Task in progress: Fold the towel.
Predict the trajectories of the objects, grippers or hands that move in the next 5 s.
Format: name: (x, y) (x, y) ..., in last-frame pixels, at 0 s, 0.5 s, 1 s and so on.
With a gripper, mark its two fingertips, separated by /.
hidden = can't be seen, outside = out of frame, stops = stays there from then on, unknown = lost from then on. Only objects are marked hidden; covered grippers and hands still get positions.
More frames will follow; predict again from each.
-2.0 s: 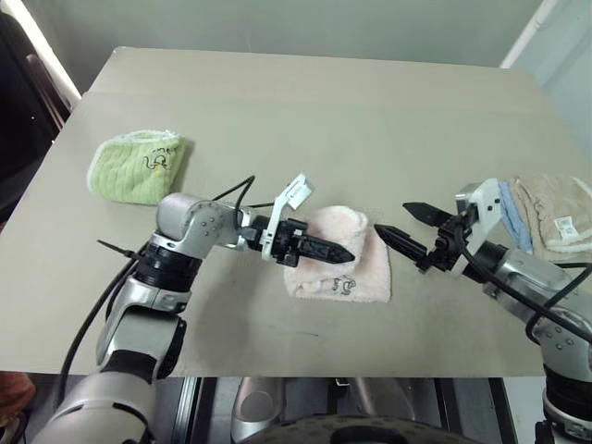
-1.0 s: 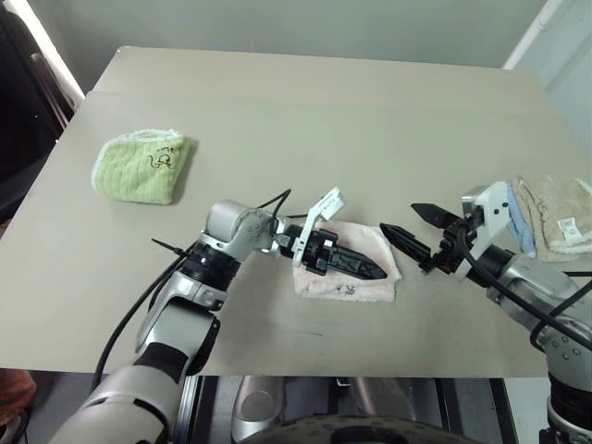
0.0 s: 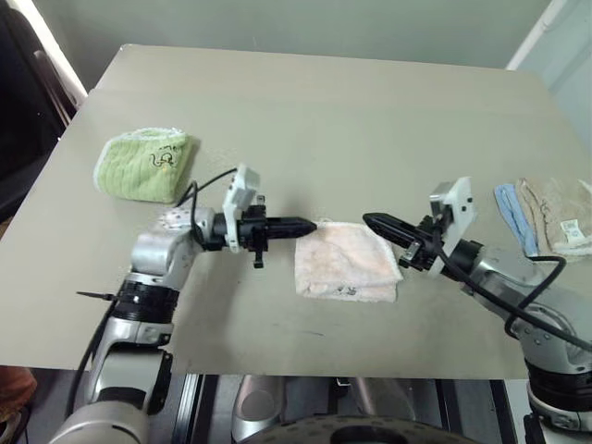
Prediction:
pink towel: (346, 262) (346, 264) (346, 266) (345, 266) (344, 265) (342, 265) (346, 265) (350, 265) (357, 263) (361, 264) (358, 259)
left gripper: (317, 227)/(315, 226) (342, 251)/(340, 249) (351, 272)/(349, 267) (336, 263)/(333, 252) (305, 241)/(299, 227) (304, 251)/(295, 258) (302, 263)/(291, 272) (327, 266)/(312, 277) (347, 262)/(331, 273) (345, 271)/(340, 271) (339, 262)/(335, 262)
right gripper: (363, 216)/(365, 216) (352, 237)/(354, 236) (355, 256)/(359, 253) (356, 254)/(367, 244) (358, 243)/(380, 223) (367, 247)/(388, 226) (367, 251)/(390, 231) (367, 250)/(390, 232) (367, 252)/(391, 233) (370, 253)/(394, 234) (371, 245)/(395, 227)

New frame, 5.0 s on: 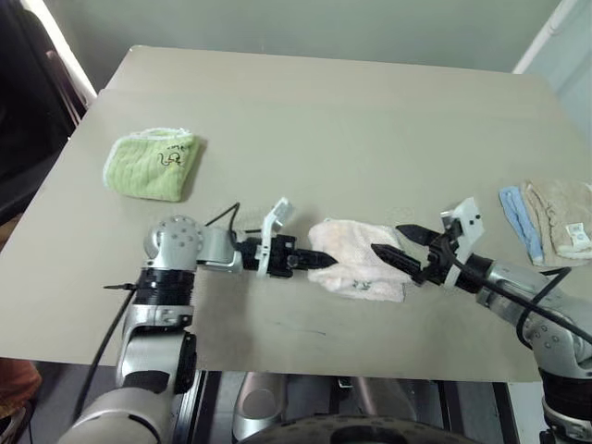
pink towel: (358, 259) (306, 177) (210, 76) (122, 77) (116, 116) (97, 137) (98, 142) (98, 148) (103, 146) (108, 92) (100, 93)
left gripper: (339, 262)/(335, 262) (301, 170)/(297, 173) (204, 56)/(203, 64) (124, 63)/(128, 71) (117, 106)/(121, 112) (97, 130)/(101, 136) (98, 142)/(101, 149) (98, 155)/(101, 162) (108, 144)/(110, 153) (105, 79)/(106, 87) (97, 81)/(99, 89)
right gripper: (371, 245)/(395, 227) (378, 216)/(405, 202) (370, 212)/(396, 196) (366, 220)/(390, 202) (364, 222)/(387, 203) (360, 222)/(382, 202) (361, 224)/(383, 204) stops

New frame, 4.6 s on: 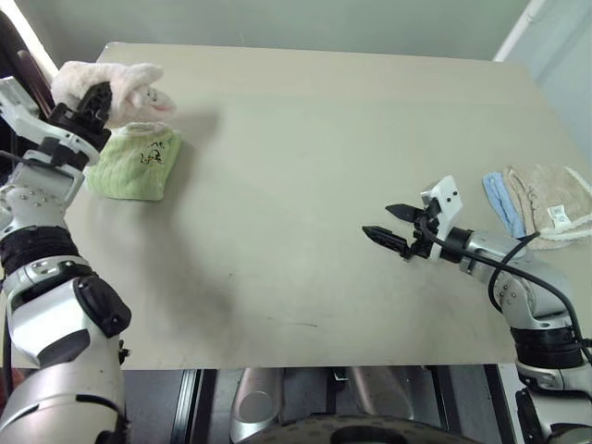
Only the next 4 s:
pink towel: (110, 93) (97, 93) (84, 93) (80, 104) (106, 150) stops
left gripper: (108, 81)/(110, 90) (94, 80)/(97, 89) (80, 79)/(83, 88) (77, 95)/(80, 103) (114, 157)/(114, 166) (134, 157)/(129, 170) (165, 184)/(155, 185) (243, 204)/(227, 186) (291, 224)/(277, 189)
right gripper: (362, 228)/(385, 207) (361, 229)/(384, 208) (360, 230)/(383, 209) (361, 233)/(384, 211) (365, 240)/(388, 217) (361, 235)/(385, 212) (362, 233)/(386, 211) (374, 226)/(399, 203) (383, 221)/(410, 198)

